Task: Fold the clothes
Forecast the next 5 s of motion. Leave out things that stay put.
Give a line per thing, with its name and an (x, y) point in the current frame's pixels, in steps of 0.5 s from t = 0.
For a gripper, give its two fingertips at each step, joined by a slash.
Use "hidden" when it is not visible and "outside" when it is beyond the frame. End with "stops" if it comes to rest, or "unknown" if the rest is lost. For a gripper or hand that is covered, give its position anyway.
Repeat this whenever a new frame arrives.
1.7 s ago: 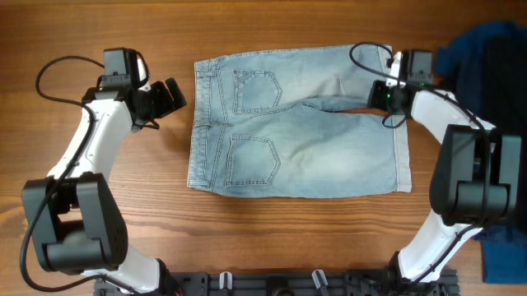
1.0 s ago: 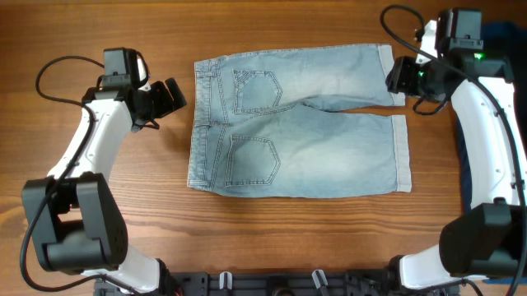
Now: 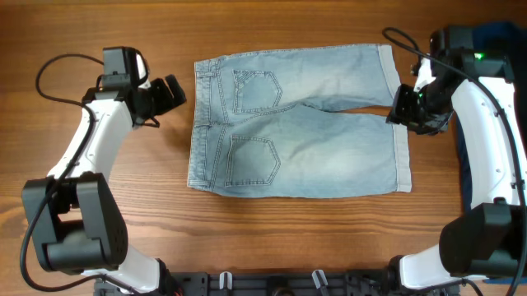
robot's left gripper: (153, 112)/(184, 95) (170, 130)/(205, 116) (185, 167)/(222, 157) (190, 166)/(225, 155) (190, 165)/(225, 154) (188, 185)/(222, 168) (189, 200)/(221, 179) (198, 194)/(213, 182) (199, 191)/(215, 177) (203, 189)/(205, 188) (197, 182)/(198, 182)
robot's right gripper: (389, 121)/(407, 127) (406, 131)/(426, 139) (388, 167)/(410, 180) (398, 171)/(416, 186) (392, 174)/(407, 186) (394, 174)/(405, 183) (392, 172)/(406, 184) (393, 173)/(405, 183) (392, 172)/(406, 184) (397, 175)/(398, 176) (400, 178)/(400, 178)

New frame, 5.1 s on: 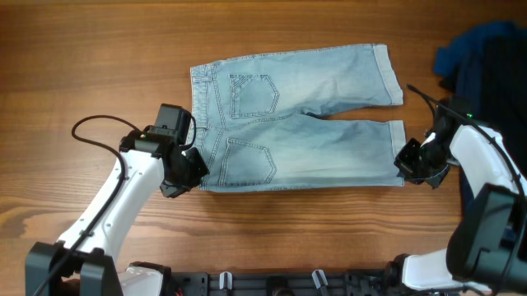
light blue denim shorts: (292, 123) (285, 126) (285, 111) (284, 101) (284, 98) (284, 97) stops
robot's left gripper: (196, 182)/(197, 182) (190, 195)/(190, 195) (188, 165)/(188, 164) (184, 118)/(184, 118) (179, 107)/(179, 107) (184, 97)/(187, 96) (172, 89)/(197, 76) (179, 63)/(182, 61) (206, 83)/(206, 83) (203, 81)/(203, 81) (196, 69)/(198, 68)
robot's right gripper: (402, 175)/(402, 175) (412, 156)/(413, 156) (415, 108)/(416, 109) (412, 88)/(413, 88) (395, 77)/(396, 78) (387, 72)/(388, 73) (362, 44)/(394, 56) (365, 54)/(375, 56) (339, 83)/(339, 83) (338, 107)/(338, 107) (340, 97)/(340, 97)

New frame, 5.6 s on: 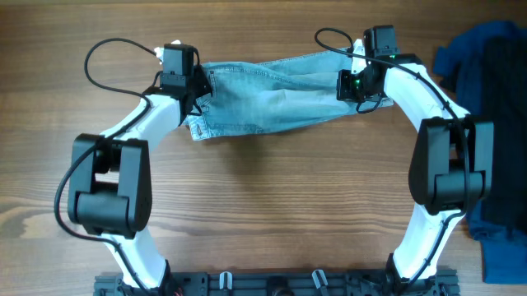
robot's left gripper: (195, 79)/(197, 78) (195, 75)/(196, 74) (194, 86)/(195, 85) (183, 82)/(190, 80) (196, 56)/(200, 55) (202, 76)/(203, 75) (189, 53)/(191, 52) (221, 93)/(223, 92) (217, 122)/(219, 122) (209, 114)/(209, 114) (222, 90)/(225, 89)
robot's right gripper: (339, 93)/(340, 93) (338, 79)/(339, 79) (339, 57)/(343, 58) (334, 59)/(345, 60) (320, 47)/(329, 47) (287, 74)/(297, 72) (290, 65)/(306, 62) (308, 93)/(310, 93) (333, 119)/(336, 119) (345, 115)/(345, 115) (352, 83)/(356, 83)

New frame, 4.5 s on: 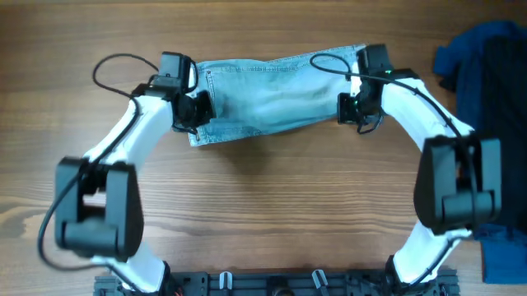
robot's left gripper: (209, 114)/(209, 114) (222, 90)/(225, 89) (256, 122)/(258, 121) (255, 108)/(256, 108) (266, 62)/(267, 62) (261, 76)/(261, 76) (242, 56)/(242, 56) (189, 67)/(207, 57) (164, 91)/(192, 75) (151, 103)/(183, 86) (147, 108)/(179, 92)
robot's right gripper: (345, 115)/(345, 115) (352, 83)/(356, 83) (362, 104)/(362, 104) (356, 104)/(356, 104) (319, 96)/(319, 96) (315, 119)/(315, 119) (317, 120)/(317, 120) (342, 85)/(358, 85) (386, 90)/(406, 95) (371, 91)/(389, 95) (377, 91)/(378, 91)

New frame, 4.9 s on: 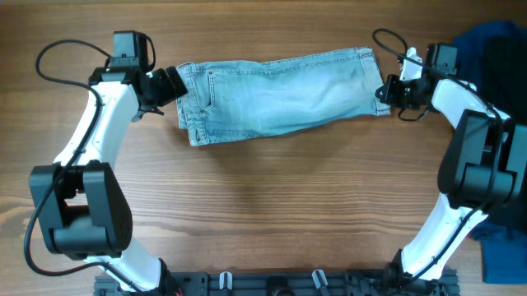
light blue denim shorts: (278, 95) (288, 95) (303, 98) (303, 98) (302, 98) (302, 99) (302, 99) (302, 99) (302, 99) (302, 99) (296, 99)
robot's left gripper: (147, 106)/(180, 89) (152, 101)/(181, 85) (272, 90)/(272, 89) (309, 121)/(309, 121) (319, 117)/(319, 117) (326, 137)/(326, 137) (330, 104)/(330, 104) (324, 111)/(324, 111) (323, 76)/(323, 76) (311, 80)/(311, 80) (304, 63)/(304, 63)
robot's right gripper: (377, 93)/(378, 93) (395, 79)/(396, 79) (405, 77)/(406, 77) (404, 77)/(404, 77) (398, 77)/(399, 77) (398, 77)/(399, 77) (398, 77)/(399, 77) (398, 78)/(399, 78) (398, 78)/(399, 78) (397, 78)/(398, 78) (377, 77)/(378, 77)

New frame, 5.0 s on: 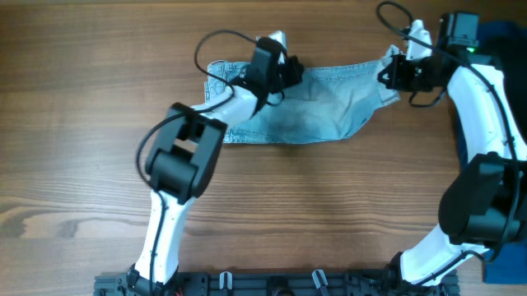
light blue denim shorts: (296, 99) (280, 96) (268, 97) (260, 99) stops
robot's left gripper: (304, 63)/(304, 63) (207, 28)/(207, 28) (148, 72)/(148, 72) (148, 85)/(148, 85) (149, 92)/(149, 92) (157, 83)/(157, 83) (225, 72)/(226, 72) (230, 93)/(231, 93) (234, 85)/(234, 85) (239, 67)/(239, 67) (234, 107)/(234, 107)
robot's right gripper: (377, 77)/(378, 77) (320, 70)/(321, 70) (255, 80)/(256, 80) (226, 89)/(227, 89) (220, 91)/(222, 90) (229, 97)/(249, 90) (286, 104)/(287, 103) (292, 135)/(292, 135) (295, 139)/(295, 139) (307, 69)/(310, 69) (302, 77)/(304, 77)

